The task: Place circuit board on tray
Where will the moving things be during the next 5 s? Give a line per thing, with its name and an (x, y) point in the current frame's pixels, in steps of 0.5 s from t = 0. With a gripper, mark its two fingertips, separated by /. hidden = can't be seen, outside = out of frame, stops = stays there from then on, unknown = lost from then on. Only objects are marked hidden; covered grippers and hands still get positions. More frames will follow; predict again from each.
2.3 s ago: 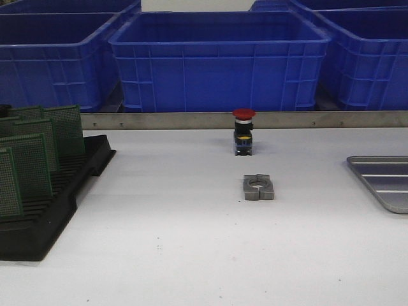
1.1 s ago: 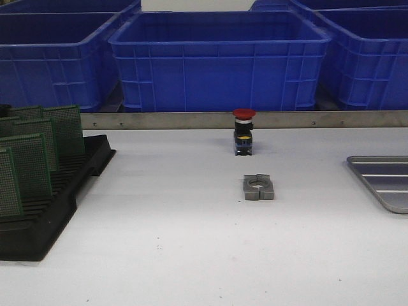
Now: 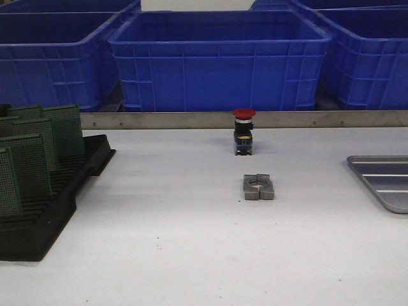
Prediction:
green perforated circuit board: (5, 183) (4, 188) (16, 173) (78, 98) (130, 89) (182, 81) (203, 78) (203, 78) (203, 78) (201, 78) (199, 83)
left gripper: outside outside outside (75, 86)/(72, 81) (125, 77)/(123, 72) (176, 68)/(174, 63) (196, 64)/(194, 60) (196, 64)/(194, 60) (197, 64)/(194, 60) (196, 65)/(194, 61) (193, 68)/(192, 63)
right gripper: outside outside outside outside outside outside outside (393, 66)/(387, 49) (317, 85)/(320, 62) (235, 106)/(248, 77) (223, 110)/(233, 91)

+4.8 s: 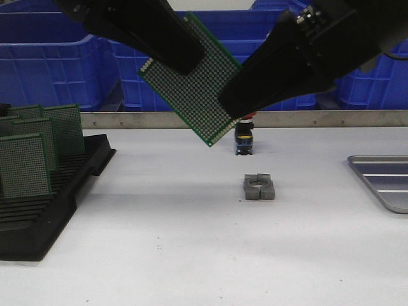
green perforated circuit board: (200, 79) (227, 90) (353, 111) (403, 139) (400, 159) (397, 180) stops
green perforated circuit board: (24, 166) (24, 166) (24, 166) (24, 166) (24, 166) (24, 166) (30, 147) (36, 129) (77, 104) (170, 68) (209, 54)
left gripper: (195, 66)/(193, 62) (192, 69)/(193, 62) (193, 69)/(201, 54) (179, 73)/(188, 58) (106, 95)/(119, 75) (33, 117)/(50, 92) (38, 116)/(49, 98) (43, 114)/(47, 104) (83, 99)/(82, 93) (175, 61)/(173, 57) (215, 47)/(212, 43)
right gripper: (225, 107)/(240, 79) (247, 114)/(253, 104) (356, 119)/(360, 112) outside outside (389, 159)/(387, 151) (387, 156)/(385, 148) (386, 154)/(383, 146) (364, 142)/(360, 130) (310, 116)/(307, 95) (228, 89)/(236, 69)

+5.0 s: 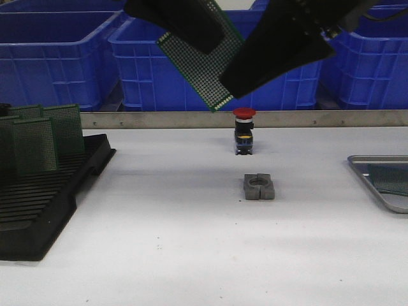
green perforated circuit board: (209, 54) (211, 56) (273, 106) (391, 150) (399, 182) stops
left gripper: (215, 47)/(212, 43) (215, 48)/(213, 43) (203, 63)/(214, 45) (203, 63)/(214, 45) (206, 62)/(214, 44) (155, 40)/(163, 27) (119, 20)/(126, 10) outside outside outside outside
right gripper: (228, 89)/(236, 69) (226, 69)/(230, 61) (283, 115)/(287, 108) (396, 157)/(399, 150) (397, 159)/(395, 151) outside (407, 80)/(404, 70) outside outside outside outside

